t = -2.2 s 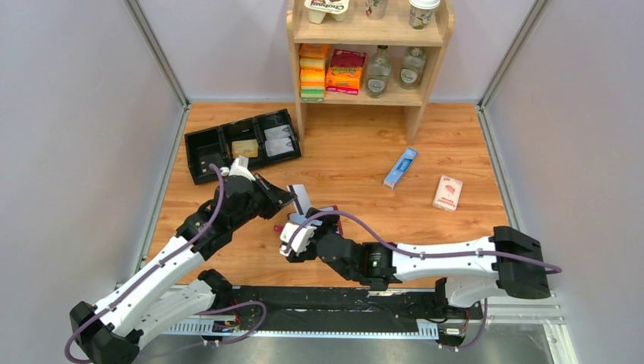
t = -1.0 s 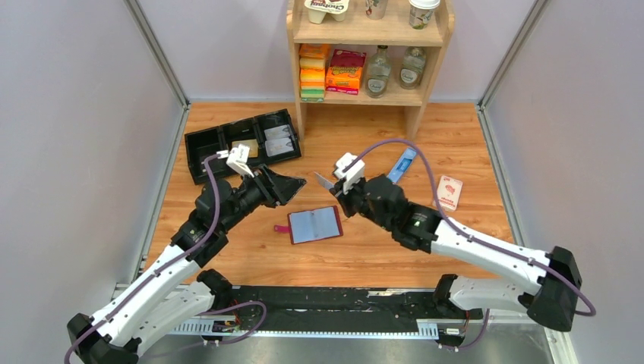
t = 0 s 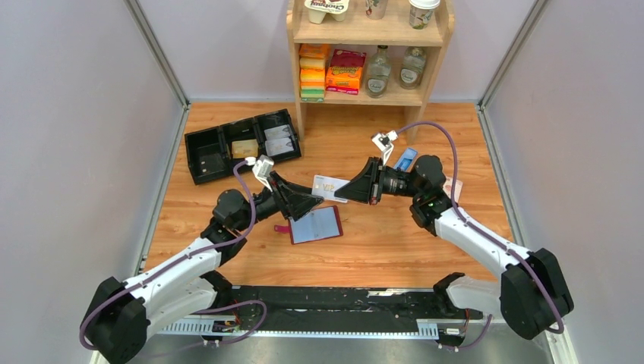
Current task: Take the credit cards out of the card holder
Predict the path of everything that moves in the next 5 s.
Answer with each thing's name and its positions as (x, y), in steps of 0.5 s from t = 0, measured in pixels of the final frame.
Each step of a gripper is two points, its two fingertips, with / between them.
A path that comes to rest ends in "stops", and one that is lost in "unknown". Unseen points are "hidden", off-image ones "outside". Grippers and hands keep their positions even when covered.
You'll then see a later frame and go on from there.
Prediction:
white credit card with stripe: (330, 189) (328, 188) (327, 185) (307, 167) (285, 142) (277, 134) stops
robot's left gripper: (317, 191)/(323, 198) (319, 186)/(321, 189) (317, 182)/(317, 182) (287, 162)/(287, 162) (272, 132)/(272, 132) (273, 143)/(278, 139) (262, 142)/(273, 137) (292, 191)/(303, 190) (290, 218)/(298, 217) (291, 230)/(296, 229) (297, 230)/(300, 229)
robot's right gripper: (334, 191)/(334, 191) (334, 192)/(334, 192) (336, 193)/(337, 189) (342, 196)/(355, 193) (346, 200)/(365, 197) (346, 200)/(367, 196) (347, 200)/(369, 196) (338, 206)/(359, 202) (326, 219)/(343, 214) (328, 228)/(340, 224) (329, 226)/(343, 222)

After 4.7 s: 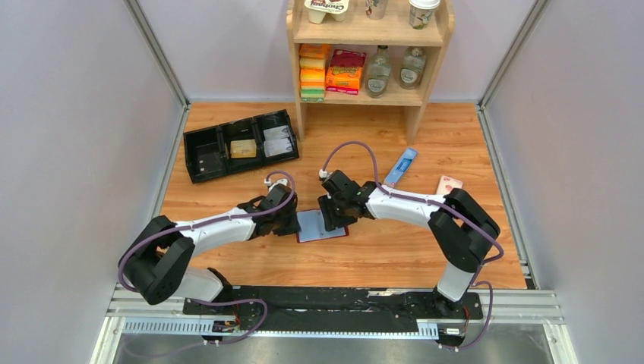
white credit card with picture: hidden hidden hidden hidden hidden (316, 227) (318, 226) (320, 224) (327, 222) (336, 217) (337, 212)
robot's left gripper: (296, 230)/(300, 229) (297, 230)/(301, 229) (298, 230)/(301, 230) (299, 230)/(301, 230) (300, 231)/(303, 231) (295, 229)/(298, 228) (307, 226)/(308, 225) (311, 225)/(311, 225) (311, 225)/(311, 225) (309, 226)/(309, 226) (297, 212)/(311, 211)
robot's right gripper: (327, 228)/(338, 225) (333, 226)/(347, 221) (332, 228)/(342, 224) (322, 227)/(331, 224) (311, 227)/(323, 222) (316, 223)/(327, 219) (321, 220)/(330, 219) (321, 221)/(325, 221) (329, 219)/(329, 219) (342, 213)/(342, 213) (347, 210)/(347, 210)

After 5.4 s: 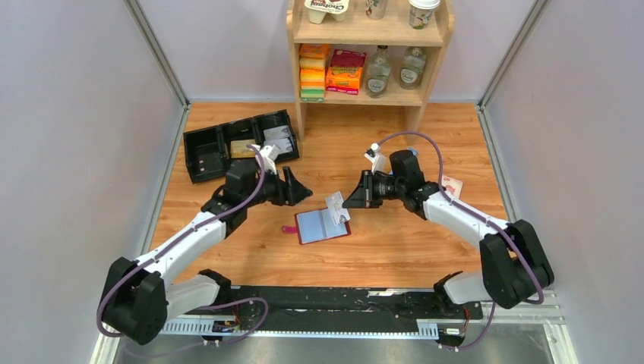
white credit card with picture: (337, 208) (332, 205) (330, 204) (326, 195) (303, 166) (278, 138) (278, 143) stops
robot's left gripper: (299, 191)/(312, 193) (316, 185)/(321, 195) (321, 196)/(322, 199) (321, 193)/(321, 193) (287, 166)/(287, 166) (272, 132)/(272, 132) (273, 138)/(281, 134) (260, 137)/(271, 133) (286, 205)/(296, 205) (298, 228)/(303, 228) (303, 233)/(306, 233)
robot's right gripper: (343, 204)/(343, 204) (338, 202)/(338, 202) (336, 200)/(336, 200) (334, 197)/(339, 194) (346, 191)/(367, 188) (357, 184)/(380, 182) (354, 189)/(377, 185) (346, 195)/(368, 192) (332, 215)/(351, 210) (332, 225)/(347, 221) (334, 227)/(335, 227)

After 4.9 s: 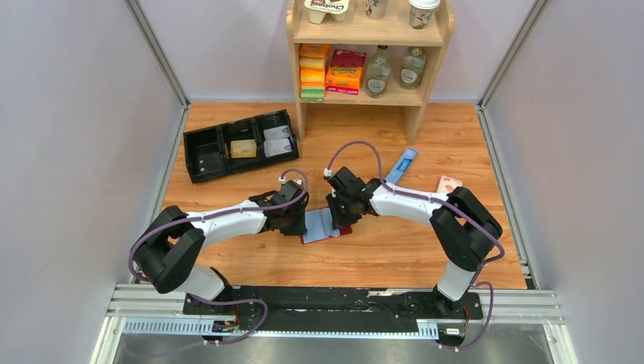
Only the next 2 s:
robot's left gripper: (303, 233)/(306, 233) (304, 232)/(307, 231) (270, 205)/(284, 201) (178, 201)/(201, 191) (155, 221)/(179, 208)
robot's right gripper: (334, 227)/(337, 227) (331, 225)/(334, 223) (367, 183)/(397, 184) (454, 166)/(487, 182) (476, 182)/(506, 202)

